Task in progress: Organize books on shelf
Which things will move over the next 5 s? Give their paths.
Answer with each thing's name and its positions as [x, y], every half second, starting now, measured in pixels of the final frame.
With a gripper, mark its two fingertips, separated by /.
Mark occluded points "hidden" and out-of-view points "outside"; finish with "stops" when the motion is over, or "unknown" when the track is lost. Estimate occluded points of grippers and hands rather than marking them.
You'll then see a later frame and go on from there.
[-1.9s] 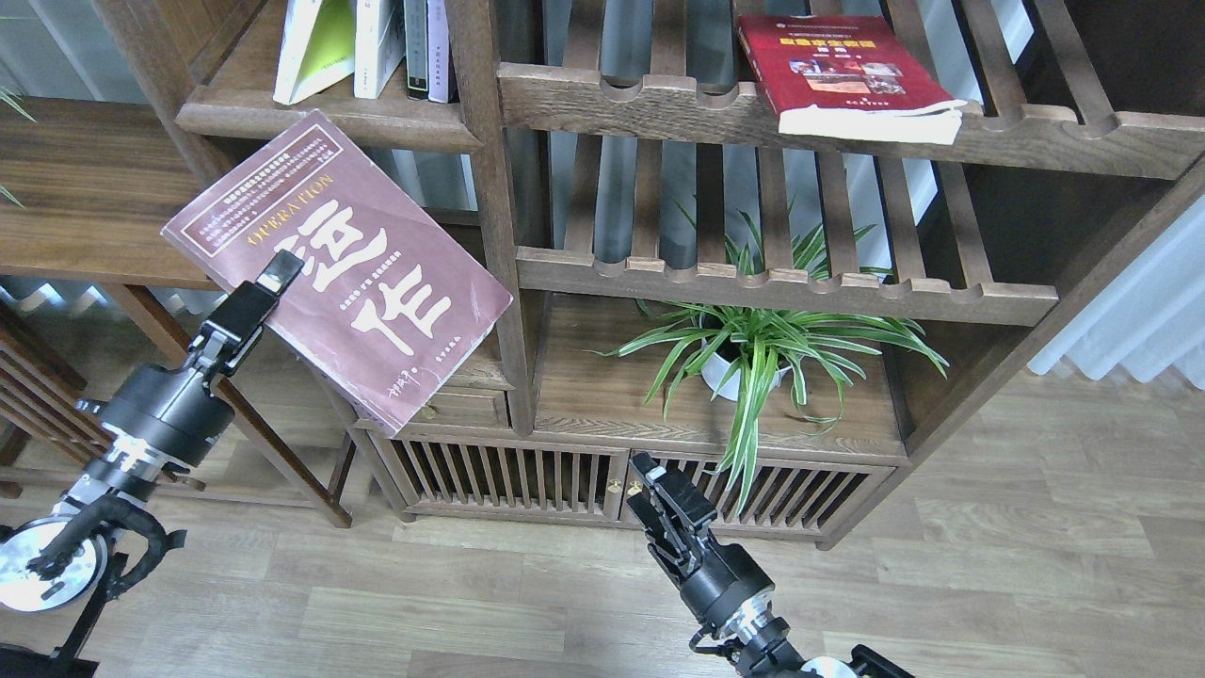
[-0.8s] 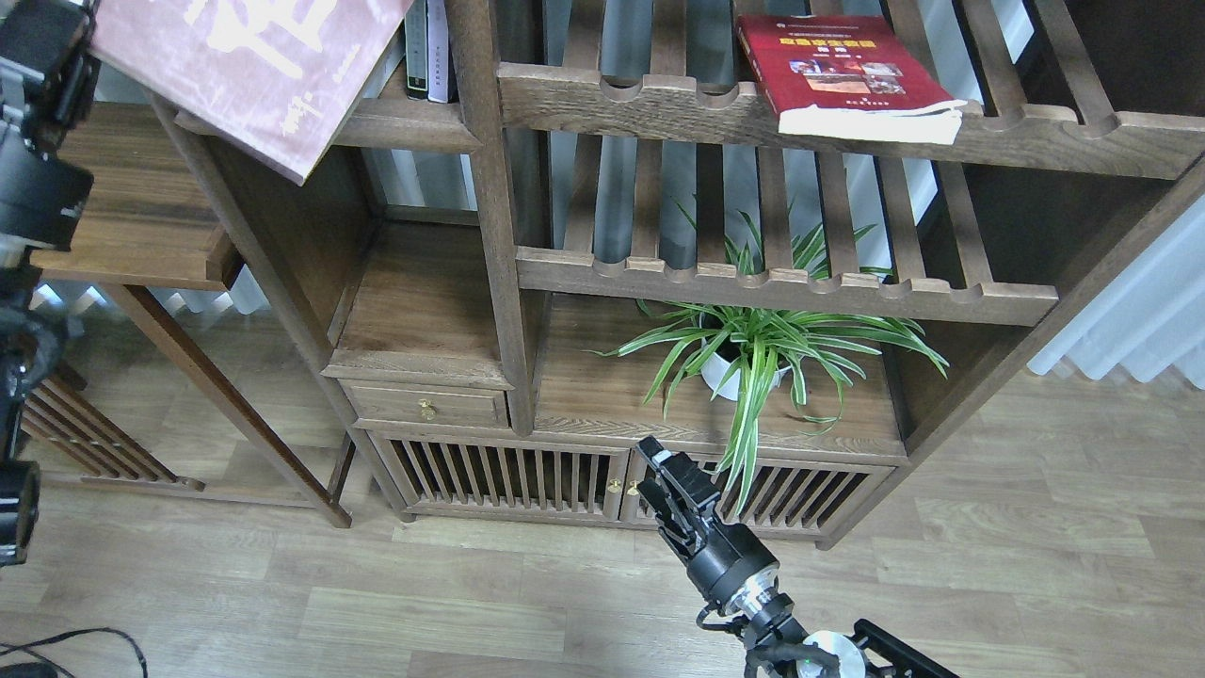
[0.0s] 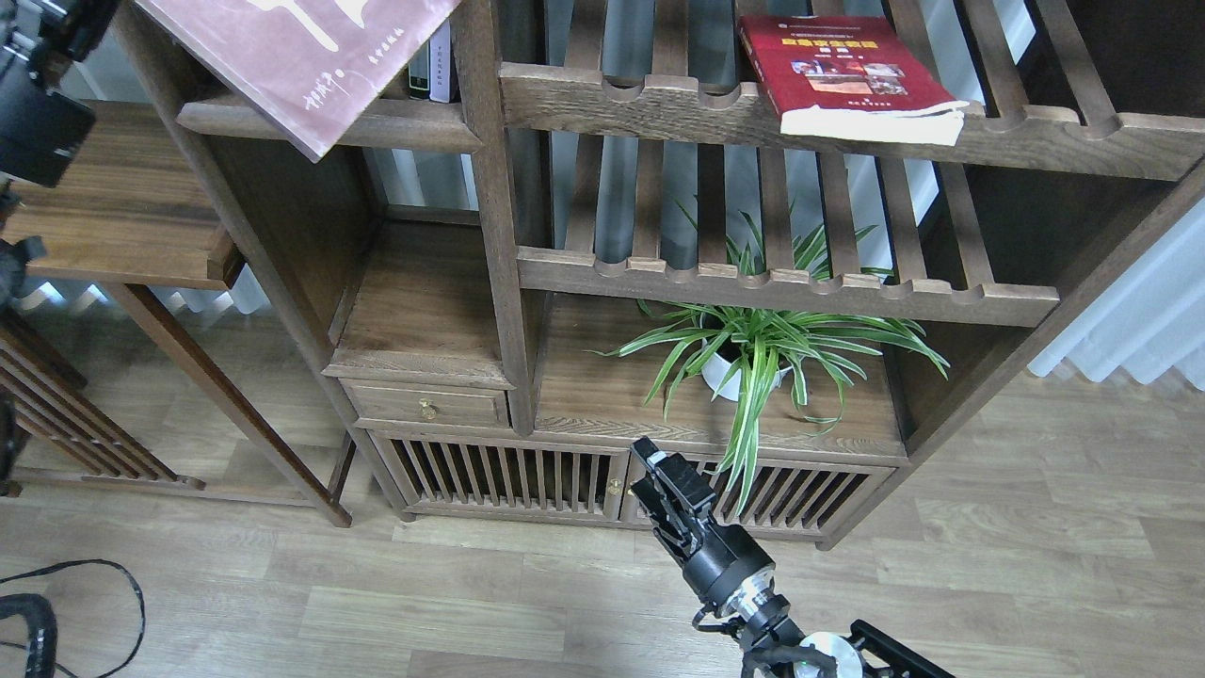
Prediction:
maroon book with white characters: [296, 26] [219, 26] [257, 18] [295, 9] [172, 4] [154, 9] [183, 13] [201, 12] [218, 11] [232, 12] [245, 18]
yellow-green book: hidden [316, 41] [314, 40] [311, 38] [311, 34] [311, 34] [311, 33] [311, 32] [311, 30] [313, 19] [326, 9]

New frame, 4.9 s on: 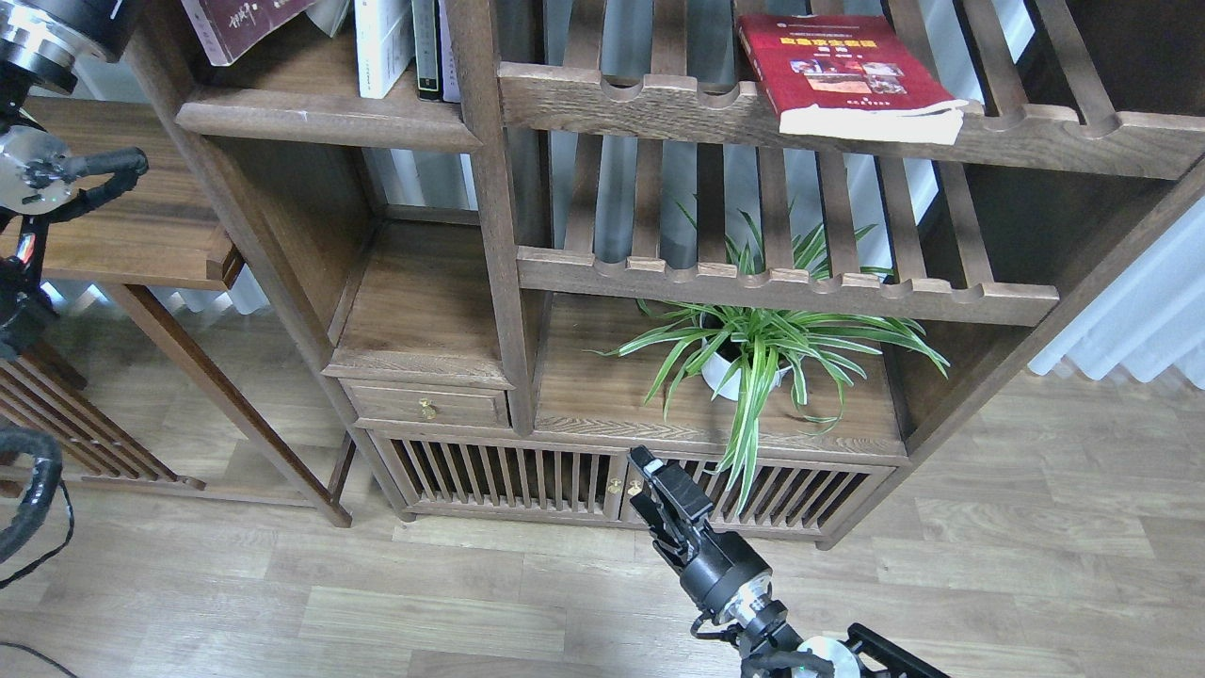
maroon book with white characters: [245, 17] [247, 21] [239, 24] [243, 28] [251, 27] [276, 29] [295, 31] [305, 32] [320, 34] stops
yellow-green book: [326, 9] [326, 9] [326, 9] [329, 9] [329, 9] hidden hidden hidden hidden [292, 6] [292, 6]
robot's right gripper: [668, 457]/[607, 497] [668, 460]/[607, 500] [667, 463]/[606, 503] [666, 468]/[605, 509] [668, 472]/[606, 512] [668, 472]/[607, 511] [668, 475]/[606, 515] [669, 484]/[608, 524] [671, 491]/[610, 531] [670, 501]/[609, 541] [654, 458]/[590, 497]

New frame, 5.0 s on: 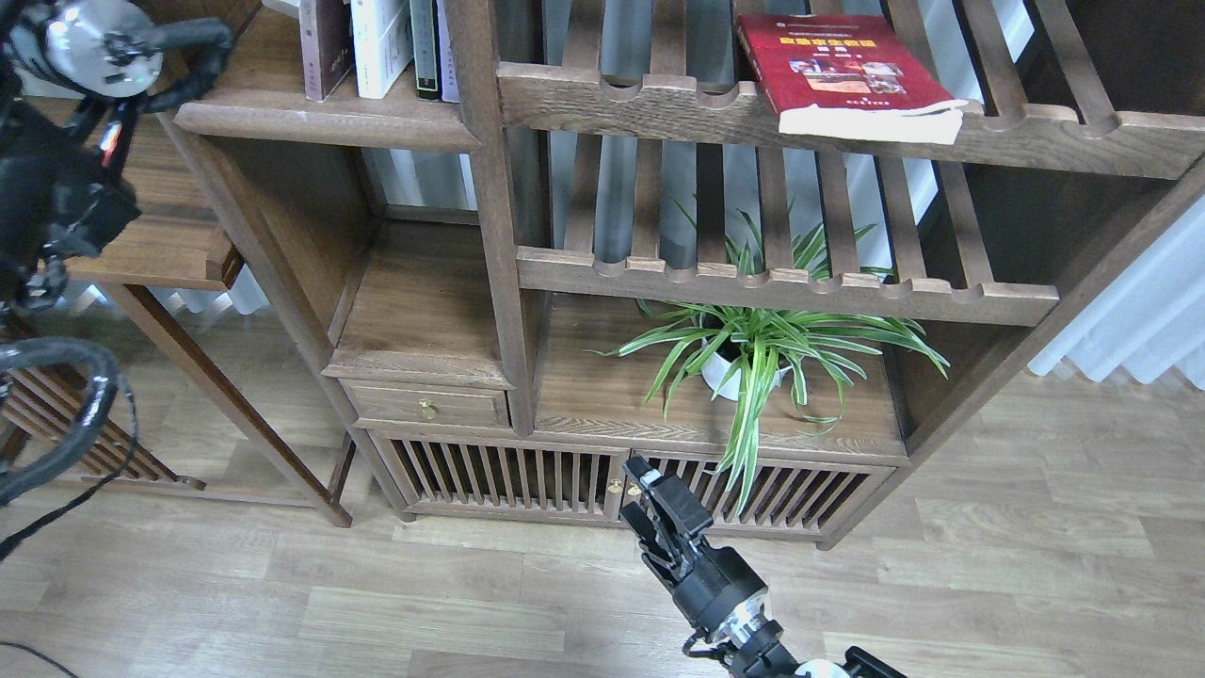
robot's left gripper: outside outside outside [321, 131]/[417, 198] [382, 272]/[456, 334] [374, 286]/[448, 347] [371, 296]/[443, 355] [389, 294]/[460, 353] [390, 302]/[460, 360] [383, 315]/[452, 372] [377, 324]/[446, 380]
robot's right gripper: [654, 457]/[589, 497] [685, 418]/[620, 453] [756, 302]/[682, 328] [803, 215]/[719, 239] [860, 192]/[772, 211] [907, 119]/[812, 135] [882, 109]/[793, 128] [906, 97]/[823, 120] [902, 90]/[836, 108] [899, 92]/[839, 107] [882, 84]/[878, 85]

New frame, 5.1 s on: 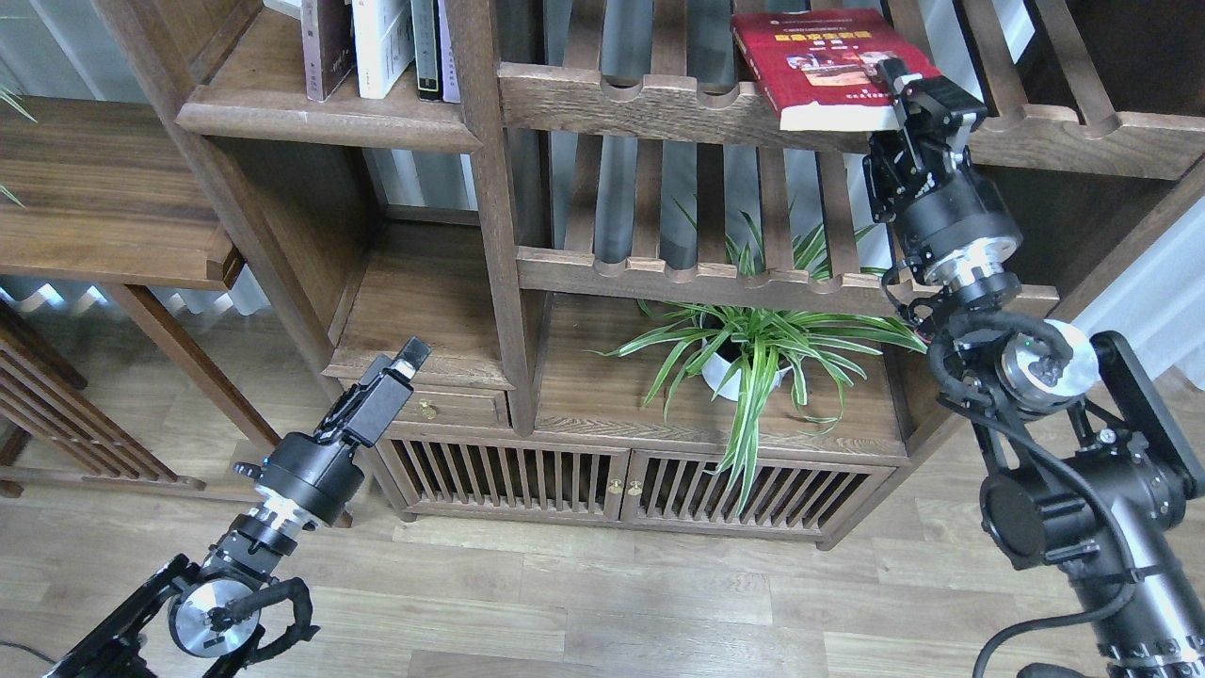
red book with yellow title: [842, 68] [877, 49] [743, 146] [642, 205] [583, 260] [546, 294] [593, 287] [609, 302] [577, 335] [548, 351] [527, 374]
robot's left gripper: [376, 328]/[444, 383] [373, 333]/[442, 387] [421, 315]/[498, 364] [437, 313]/[514, 365] [482, 335]/[555, 393] [488, 339]/[560, 398] [488, 355]/[559, 413] [481, 343]/[554, 397] [371, 336]/[449, 383] [409, 346]/[481, 389] [430, 363]/[499, 408]
robot's right gripper: [894, 77]/[891, 77] [927, 96]/[923, 96] [782, 190]/[778, 191] [681, 261]/[678, 263] [625, 288]/[621, 290] [602, 317]/[598, 319] [652, 298]/[648, 300] [654, 325]/[649, 327] [620, 341]/[617, 343] [586, 367]/[582, 369] [560, 404]/[556, 406]

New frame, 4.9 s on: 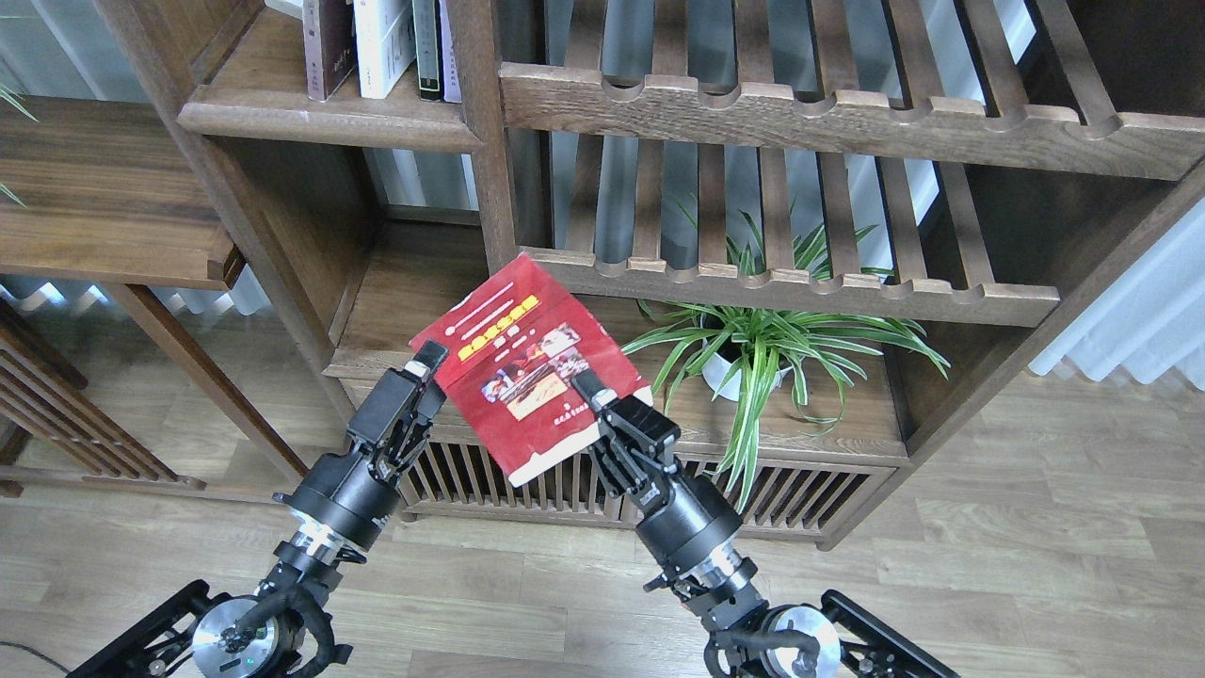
red book with yellow title: [529, 367] [521, 395] [510, 422] [496, 431] [476, 437] [397, 374] [459, 320] [472, 194] [308, 84] [140, 23] [85, 11]
robot's left gripper: [422, 356]/[494, 400] [476, 396]/[519, 429] [488, 407]/[494, 412] [477, 419]/[481, 422] [476, 424]/[480, 427] [370, 353]/[373, 355] [490, 272]/[491, 274] [438, 136]/[439, 138] [171, 5]/[174, 7] outside outside
robot's right gripper: [563, 398]/[559, 401] [558, 413]/[554, 416] [543, 425]/[539, 429] [567, 410]/[531, 436] [612, 394]/[553, 432] [657, 390]/[600, 421] [665, 378]/[607, 408] [666, 379]/[606, 409] [662, 382]/[602, 413] [664, 388]/[604, 418] [669, 390]/[609, 421]

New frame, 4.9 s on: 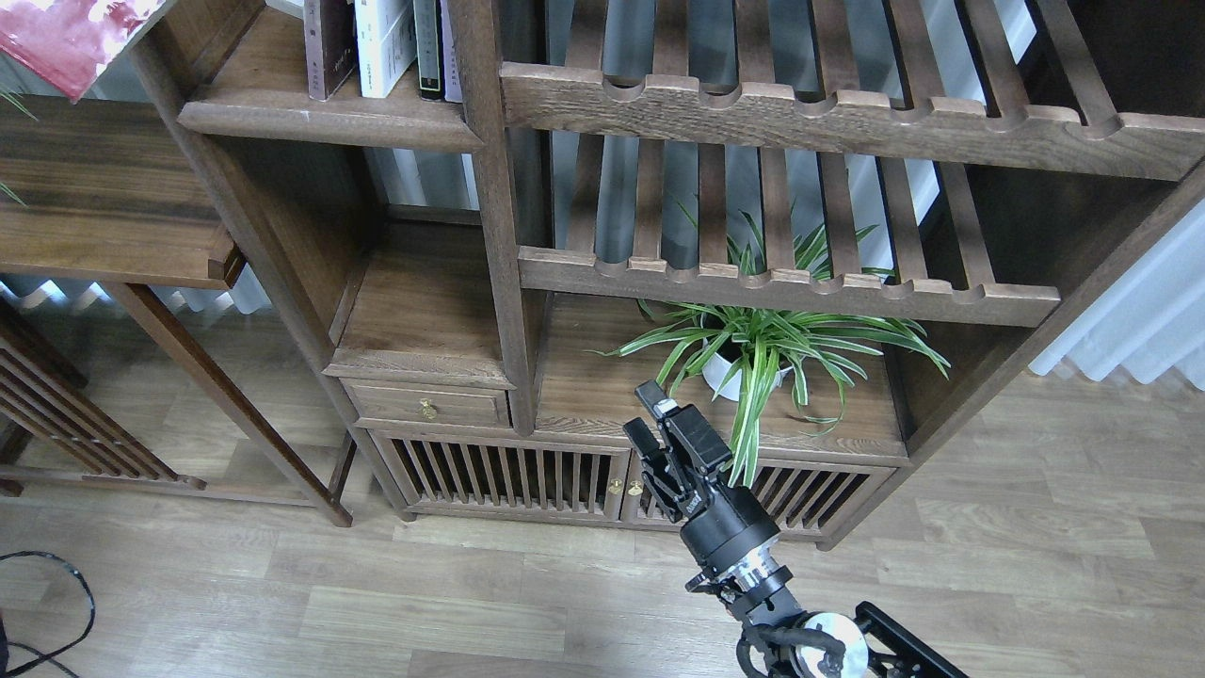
red book with yellow title: [72, 11] [134, 9] [181, 11] [226, 13] [266, 10] [262, 4] [234, 3] [248, 6] [269, 9] [275, 17] [275, 28]
robot's right gripper: [667, 390]/[607, 420] [647, 413]/[586, 448] [644, 400]/[582, 436] [646, 395]/[584, 431] [648, 413]/[586, 448] [648, 413]/[586, 448] [648, 410]/[586, 445] [648, 414]/[586, 450] [649, 417]/[587, 452] [645, 426]/[583, 462] [649, 432]/[587, 467]

